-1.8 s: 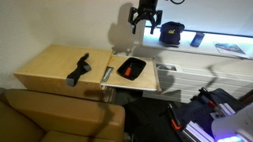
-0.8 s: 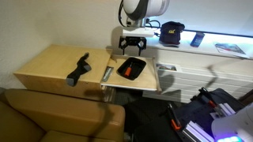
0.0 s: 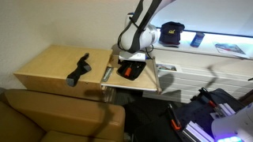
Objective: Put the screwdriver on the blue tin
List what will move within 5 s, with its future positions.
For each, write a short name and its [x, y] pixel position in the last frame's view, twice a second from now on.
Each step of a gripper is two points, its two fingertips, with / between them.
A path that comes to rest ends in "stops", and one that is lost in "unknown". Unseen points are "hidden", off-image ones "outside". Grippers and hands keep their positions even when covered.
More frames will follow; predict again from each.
orange-handled screwdriver: [129, 70] [128, 70] [128, 70] [128, 68] [140, 55] [159, 38] [180, 23] [196, 18] [209, 16] [206, 21] [204, 24]
gripper: [135, 69]/[123, 68] [133, 73]/[121, 72] [129, 72]/[123, 72] [129, 71]/[125, 71] [135, 63]/[131, 63] [161, 38]/[156, 39] [182, 25]/[175, 26] [201, 19]/[194, 19] [212, 19]/[207, 18] [208, 25]/[204, 24] [202, 25]/[199, 23]

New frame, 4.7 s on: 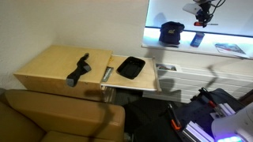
orange-handled screwdriver: [205, 24] [204, 24] [204, 25] [205, 28] [206, 31] [205, 32] [199, 31] [193, 30] [193, 30] [202, 28] [201, 30]
blue tin: [197, 40] [197, 40] [197, 40] [197, 40] [197, 40] [197, 40] [195, 40] [192, 39] stops
gripper: [204, 27]/[201, 25] [202, 24]/[199, 23] [203, 28]/[201, 26] [202, 30]/[200, 28] [203, 33]/[202, 31] [203, 34]/[202, 32] [202, 34]/[201, 32] [191, 32]/[189, 30] [192, 31]/[191, 29] [201, 30]/[199, 29] [199, 32]/[198, 30]

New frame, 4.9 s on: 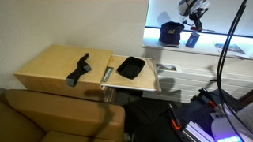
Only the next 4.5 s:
orange-handled screwdriver: [201, 30] [199, 31] [199, 33] [200, 34] [207, 41] [212, 48] stops
gripper: [200, 31]/[198, 30] [196, 34]/[195, 32] [198, 35]/[197, 33] [199, 35]/[196, 31] [196, 34]/[194, 31] [196, 33]/[194, 30] [196, 32]/[193, 27] [202, 15]/[197, 9] [197, 29]/[188, 25] [201, 34]/[190, 30]

